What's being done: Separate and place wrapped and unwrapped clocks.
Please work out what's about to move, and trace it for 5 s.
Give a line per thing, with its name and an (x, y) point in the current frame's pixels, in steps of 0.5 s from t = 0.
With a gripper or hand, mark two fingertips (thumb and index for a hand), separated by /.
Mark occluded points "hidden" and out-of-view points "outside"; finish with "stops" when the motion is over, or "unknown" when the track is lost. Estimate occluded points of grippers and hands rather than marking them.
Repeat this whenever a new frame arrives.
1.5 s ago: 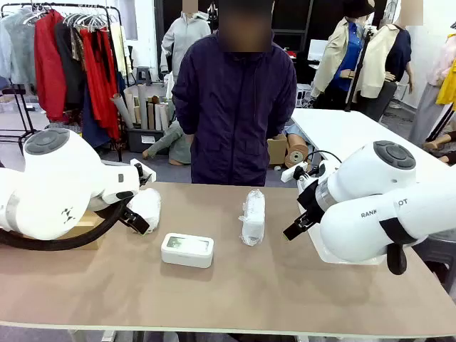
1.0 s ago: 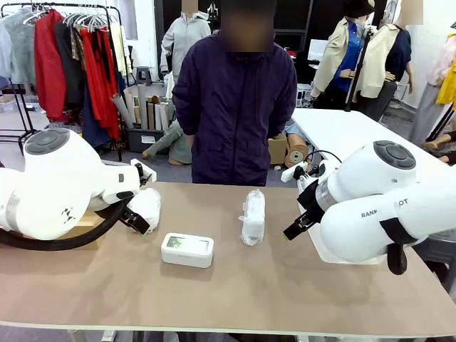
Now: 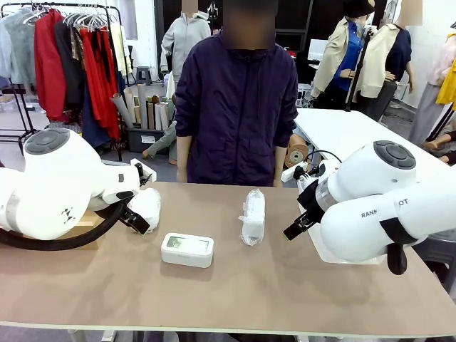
hand on the left: (185, 190)/(181, 197) (183, 189)/(180, 196) (182, 188)/(179, 195) (181, 187)/(177, 194) (173, 184)/(170, 192) (168, 186)/(165, 193) stops
hand on the right: (274, 194)/(276, 202) (272, 194)/(275, 201) (270, 194)/(273, 201) (268, 193)/(271, 200) (258, 192)/(261, 199) (252, 192)/(255, 199) (252, 192)/(254, 199) (253, 192)/(255, 199) (255, 192)/(257, 199) (255, 192)/(257, 199) (250, 186)/(255, 189)
robot's left gripper: (145, 232)/(122, 217) (145, 233)/(122, 217) (148, 239)/(128, 222) (127, 206)/(120, 187) (116, 186)/(117, 164) (111, 181)/(114, 160) (108, 181)/(111, 160) (90, 167)/(98, 149) (86, 164)/(96, 147) stops
robot's right gripper: (309, 220)/(287, 236) (309, 221)/(287, 236) (293, 228)/(274, 245) (293, 198)/(283, 211) (300, 165)/(301, 183) (304, 161)/(305, 179) (302, 160)/(305, 179) (315, 142)/(322, 158) (320, 141)/(326, 155) stops

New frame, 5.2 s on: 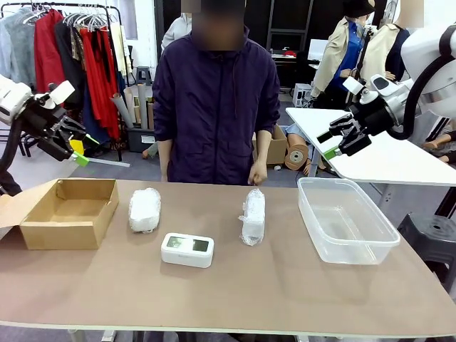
hand on the right: (249, 183)/(254, 185) (233, 189)/(238, 198) (217, 194)/(221, 210) (208, 197)/(212, 217) (208, 195)/(212, 215) (208, 194)/(212, 214) (209, 192)/(214, 213) (208, 191)/(213, 212) (208, 190)/(214, 211) stops
robot's right gripper: (320, 141)/(326, 156) (320, 141)/(326, 156) (320, 141)/(326, 156) (320, 141)/(326, 156) (320, 141)/(326, 156) (320, 141)/(326, 156) (312, 143)/(318, 157) (271, 148)/(276, 158) (227, 153)/(226, 167) (208, 172)/(203, 192) (207, 184)/(201, 203)

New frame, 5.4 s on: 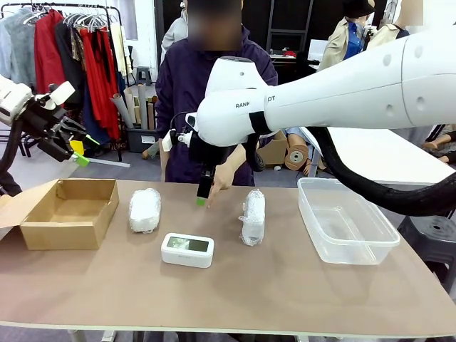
robot's right gripper: (206, 183)/(200, 203) (186, 207)/(180, 229) (184, 211)/(176, 233) (182, 220)/(172, 241) (182, 231)/(173, 252) (188, 233)/(179, 255) (191, 236)/(183, 257) stops

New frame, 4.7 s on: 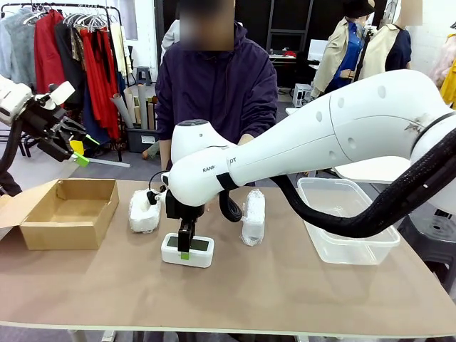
white unwrapped digital clock: (187, 250) (187, 251) (187, 251) (187, 252) (188, 238) (191, 222) (205, 185) (212, 149) (214, 146) (213, 146) (220, 146)
hand on the left: (169, 187)/(166, 194) (168, 187)/(166, 194) (168, 187)/(165, 194) (167, 187)/(165, 194) (166, 188)/(163, 195) (165, 189)/(162, 196) (166, 189)/(163, 196) (167, 188)/(164, 195) (172, 187)/(169, 194) (178, 187)/(176, 194) (182, 187)/(179, 194)
hand on the right: (207, 190)/(208, 212) (204, 188)/(205, 208) (201, 186)/(202, 205) (199, 185)/(199, 202) (228, 189)/(230, 200) (252, 192)/(254, 199) (252, 192)/(254, 199) (252, 192)/(254, 199) (256, 191)/(259, 198) (262, 189)/(264, 196) (265, 188)/(266, 195)
robot's right gripper: (192, 236)/(185, 258) (192, 235)/(185, 257) (193, 239)/(186, 261) (193, 243)/(188, 265) (191, 242)/(187, 261) (194, 215)/(192, 233) (211, 182)/(214, 199) (213, 143)/(216, 161) stops

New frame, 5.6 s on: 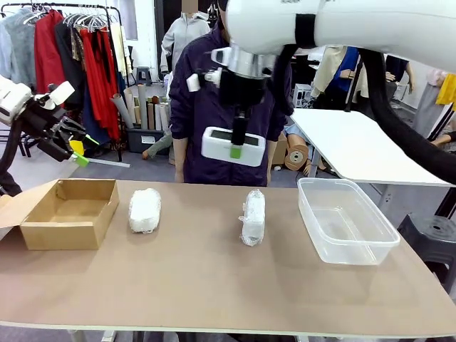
white unwrapped digital clock: (234, 147) (274, 146) (314, 168) (341, 181) (336, 182) (327, 186) (334, 196) (340, 207) (338, 216) (338, 223) (338, 226)
robot's right gripper: (235, 143)/(232, 157) (283, 146)/(270, 153) (328, 170)/(305, 173) (351, 181)/(326, 181) (347, 182)/(322, 183) (337, 187)/(313, 186) (345, 197)/(322, 194) (351, 210)/(328, 208) (349, 217)/(327, 217) (348, 223)/(326, 222) (349, 228)/(327, 227)

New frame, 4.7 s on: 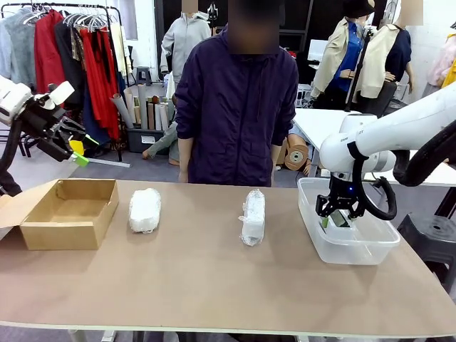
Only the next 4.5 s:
robot's right gripper: (349, 226)/(327, 225) (349, 229)/(327, 227) (354, 224)/(326, 221) (358, 207)/(330, 204) (360, 199)/(333, 197) (359, 202)/(332, 200) (353, 179)/(334, 185) (335, 145)/(329, 155) (327, 137)/(330, 150) (333, 141)/(342, 154)

